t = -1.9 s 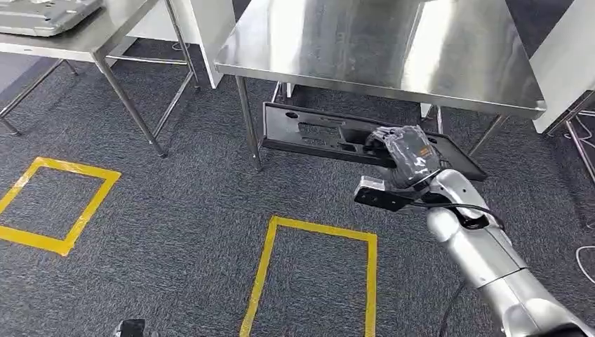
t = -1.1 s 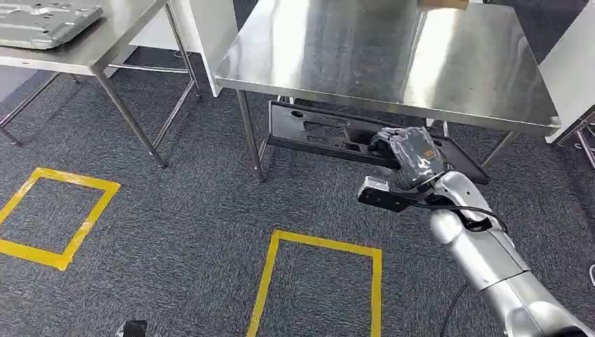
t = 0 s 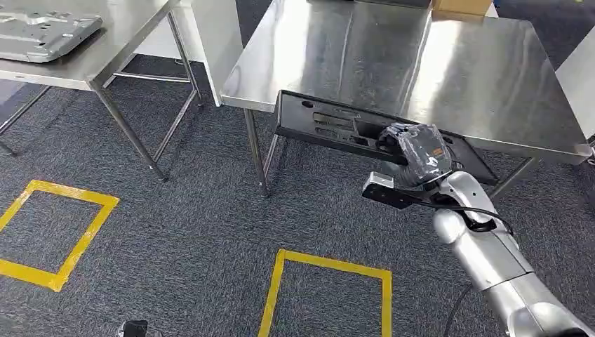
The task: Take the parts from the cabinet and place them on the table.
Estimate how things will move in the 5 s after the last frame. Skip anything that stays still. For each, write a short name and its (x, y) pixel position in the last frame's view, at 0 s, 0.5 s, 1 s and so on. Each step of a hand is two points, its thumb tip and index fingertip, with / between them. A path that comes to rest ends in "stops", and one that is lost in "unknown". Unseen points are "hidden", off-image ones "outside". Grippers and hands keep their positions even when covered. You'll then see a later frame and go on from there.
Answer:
black plastic license plate holder: (382, 136) (384, 133) (386, 131) (387, 131) (387, 132) (389, 135) (395, 138) (386, 140) (379, 143) (377, 144) (382, 147)

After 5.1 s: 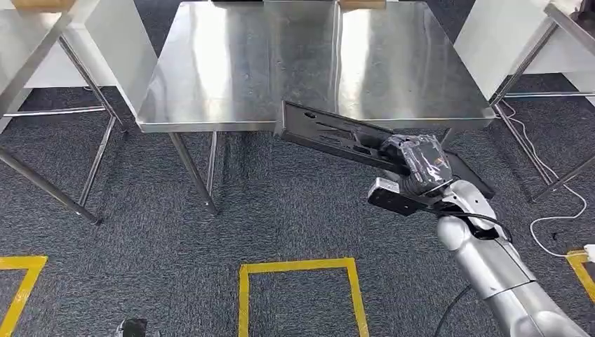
black plastic license plate holder: (383, 147) (381, 143) (383, 145) (382, 142) (376, 143) (365, 142) (367, 141) (365, 141) (353, 139) (341, 144) (327, 149)
right robot hand: (391, 167)/(380, 152) (389, 163)/(377, 149) (391, 164)/(380, 150) (390, 162)/(378, 147) (384, 163)/(373, 148) (373, 160)/(363, 146) (375, 159)/(364, 144) (373, 158)/(364, 143) (364, 155)/(354, 140) (352, 160)/(343, 144) (339, 164)/(332, 147)

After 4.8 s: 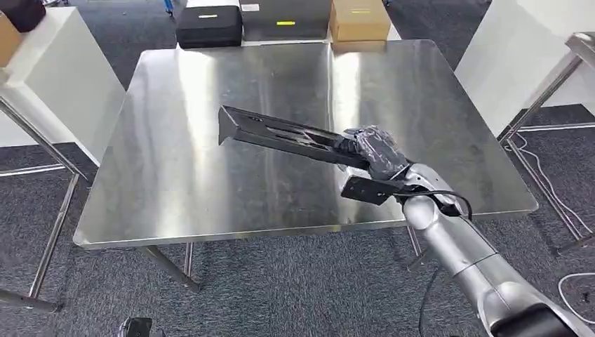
black plastic license plate holder: (332, 147) (320, 152) (311, 155) (312, 155) (322, 192) (327, 210) stops
right robot hand: (343, 163)/(336, 146) (333, 166)/(326, 148) (323, 168)/(317, 152) (324, 168)/(320, 151) (335, 161)/(339, 120) (361, 142)/(380, 87) (390, 121)/(423, 65) outside outside outside outside
left robot hand: (162, 331)/(127, 319) (162, 332)/(126, 317) (163, 330)/(128, 315) (162, 330)/(119, 306) (156, 333)/(114, 312) (149, 336)/(110, 317) (145, 336)/(109, 324) outside outside outside outside
human hand on the left: outside outside outside outside outside outside outside outside (194, 11)/(188, 20) (158, 8)/(152, 11) (115, 24)/(116, 32)

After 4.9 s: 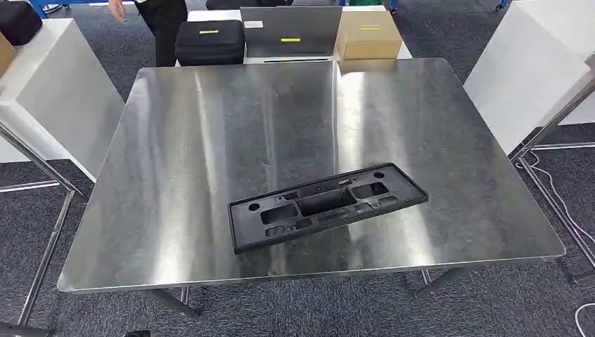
human hand on the left: (124, 16)/(125, 24) (80, 58)/(83, 65) (41, 102)/(46, 109) (33, 117)/(38, 124) outside outside outside outside outside outside outside
human hand on the right: outside (165, 110)/(186, 117) (188, 147)/(213, 153) (217, 203)/(248, 201) outside outside outside outside outside outside outside

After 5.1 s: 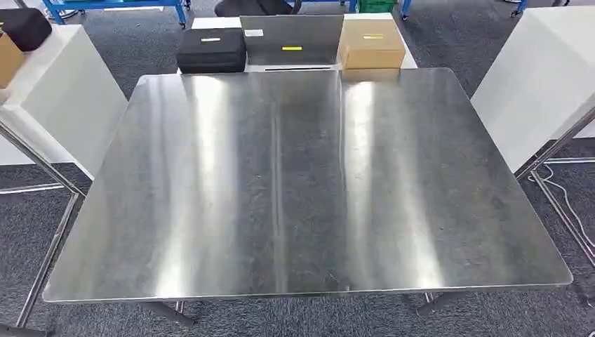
human hand on the left: outside outside outside outside outside outside outside outside outside (108, 323)/(118, 324) (100, 158)/(107, 162)

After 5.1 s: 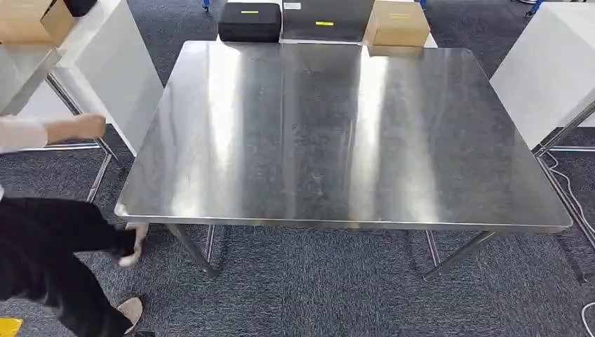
human hand on the left: (99, 116)/(104, 122) (140, 87)/(137, 96) outside outside outside outside outside outside outside outside outside

